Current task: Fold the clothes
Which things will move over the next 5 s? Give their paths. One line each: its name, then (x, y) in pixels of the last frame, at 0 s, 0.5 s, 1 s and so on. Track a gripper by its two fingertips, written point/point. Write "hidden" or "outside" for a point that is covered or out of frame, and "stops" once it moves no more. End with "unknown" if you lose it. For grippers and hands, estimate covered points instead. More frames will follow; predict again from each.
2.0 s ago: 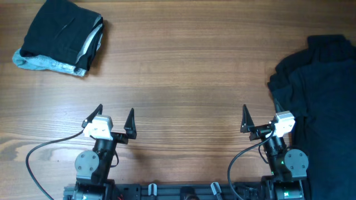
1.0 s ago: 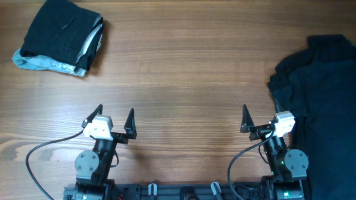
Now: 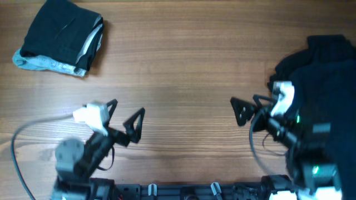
dark Nike t-shirt: (323, 114) (323, 114) (323, 114) (323, 114) (323, 114) (310, 113) (279, 111) (252, 110) (245, 110) stops
robot's left gripper: (116, 100)/(142, 108) (122, 79)/(147, 73) (121, 84)/(146, 77) (120, 84)/(145, 77) (120, 84)/(145, 78) (120, 84)/(145, 78) (120, 81)/(143, 75) (71, 63)/(102, 57) (170, 82)/(189, 87) (181, 88)/(181, 89) (145, 71)/(155, 70)
robot's right gripper: (233, 98)/(254, 95) (250, 59)/(275, 67) (292, 62)/(306, 79) (294, 81)/(296, 84) (283, 78)/(293, 88) (282, 86)/(288, 92) (304, 50)/(304, 51) (177, 77)/(198, 70) (247, 54)/(272, 62) (247, 53)/(273, 62) (248, 56)/(275, 65)

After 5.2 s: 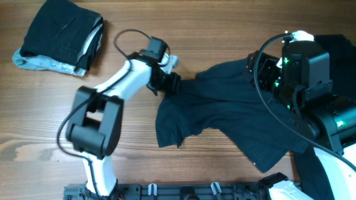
dark Nike t-shirt: (243, 109) (193, 110) (184, 110) (182, 107) (169, 94) (167, 89) (186, 79) (190, 77) (190, 79) (189, 81) (189, 84)
robot's left gripper: (167, 86)/(181, 89) (116, 87)/(126, 86) (163, 60)/(177, 66) (163, 63)/(163, 63) (106, 31)/(124, 29) (98, 55)/(113, 53) (96, 69)/(116, 67) (121, 130)/(134, 126) (123, 123)/(123, 123) (116, 121)/(116, 121) (114, 97)/(114, 97)
robot's right gripper: (249, 57)/(276, 65) (244, 59)/(272, 67) (239, 56)/(266, 64) (238, 56)/(266, 64) (243, 63)/(262, 70) (235, 68)/(236, 68) (265, 43)/(275, 49) (259, 74)/(273, 83) (246, 130)/(254, 138) (258, 126)/(258, 126) (261, 117)/(261, 118)

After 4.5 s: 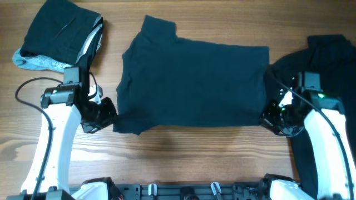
dark Nike t-shirt: (189, 81) (189, 84) (188, 88) (185, 92) (181, 95) (177, 99) (176, 101) (176, 103) stops
robot's left gripper: (114, 122)/(114, 122) (117, 97)/(117, 97) (122, 85)/(130, 82) (113, 112)/(129, 108) (109, 108)/(109, 108) (106, 117)/(106, 117) (93, 80)/(105, 75) (140, 49)/(153, 50) (145, 51)/(146, 51) (137, 47)/(149, 49) (141, 48)/(141, 48)
robot's right gripper: (260, 123)/(260, 123) (260, 117)/(260, 117) (254, 100)/(264, 109) (253, 117)/(266, 127) (251, 116)/(264, 125) (250, 141)/(250, 142) (253, 87)/(262, 93) (248, 80)/(257, 86) (251, 71)/(261, 78) (251, 74)/(261, 81) (260, 64)/(271, 71)

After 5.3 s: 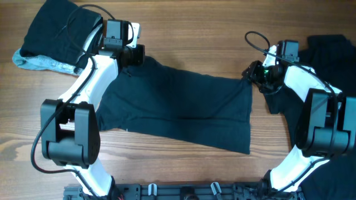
dark Nike t-shirt: (175, 106) (174, 112) (174, 118) (174, 119) (174, 119) (173, 119) (173, 118) (172, 118) (172, 118) (185, 117) (186, 114)
robot's left gripper: (139, 53)/(140, 53) (131, 58)/(131, 58) (120, 85)/(120, 85) (117, 103)/(118, 103) (127, 101)/(136, 100) (126, 121)/(126, 121) (110, 116)/(119, 112) (114, 117)/(115, 116) (103, 107)/(113, 103) stops
robot's right gripper: (243, 74)/(251, 78) (254, 78)/(254, 78) (255, 110)/(255, 110) (257, 126)/(257, 126) (241, 111)/(250, 115) (226, 124)/(236, 128) (223, 122)/(234, 125) (234, 111)/(247, 117) (240, 127)/(251, 134) (259, 126)/(259, 126) (241, 110)/(242, 111)

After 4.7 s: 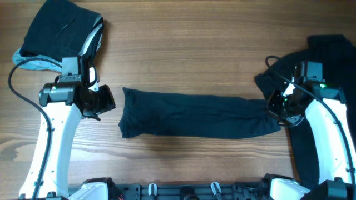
dark Nike t-shirt: (195, 114) (179, 114) (176, 114) (176, 114) (176, 114) (176, 114) (180, 115) (179, 116) (177, 116) (175, 116) (180, 119)
robot's left gripper: (103, 107)/(113, 103) (103, 106)/(113, 102) (102, 106)/(114, 102) (101, 105)/(114, 101) (98, 106)/(117, 99) (115, 112)/(133, 106) (135, 115)/(141, 114) (130, 107)/(130, 107) (157, 96)/(157, 96) (167, 104)/(167, 104) (186, 118)/(190, 119)
robot's right gripper: (268, 112)/(269, 112) (212, 110)/(213, 111) (186, 116)/(193, 118) (209, 112)/(209, 112) (189, 120)/(189, 120) (203, 120)/(203, 121) (203, 120)/(203, 120) (204, 114)/(205, 115) (234, 106)/(234, 107) stops

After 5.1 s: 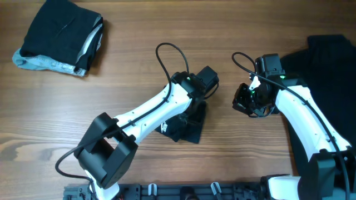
dark Nike t-shirt: (181, 119) (179, 116) (178, 117) (178, 117) (178, 117) (185, 119) (172, 96) (106, 4) (62, 20) (62, 29) (59, 30)
robot's left gripper: (184, 118)/(193, 121) (156, 100)/(160, 101) (142, 89)/(146, 89) (142, 90)/(155, 89) (157, 109)/(174, 111) (175, 117)/(183, 120) (177, 115)/(178, 115) outside (35, 43)/(37, 28) (77, 40)/(100, 35) (120, 93)/(156, 99)
robot's right gripper: (234, 106)/(235, 107) (198, 96)/(201, 97) (205, 137)/(206, 137) (198, 121)/(202, 122) (198, 126)/(202, 127) (198, 126)/(202, 127) (203, 130)/(207, 131) (204, 99)/(212, 100) (198, 102)/(206, 104) (205, 67)/(218, 65) (216, 77)/(248, 71)

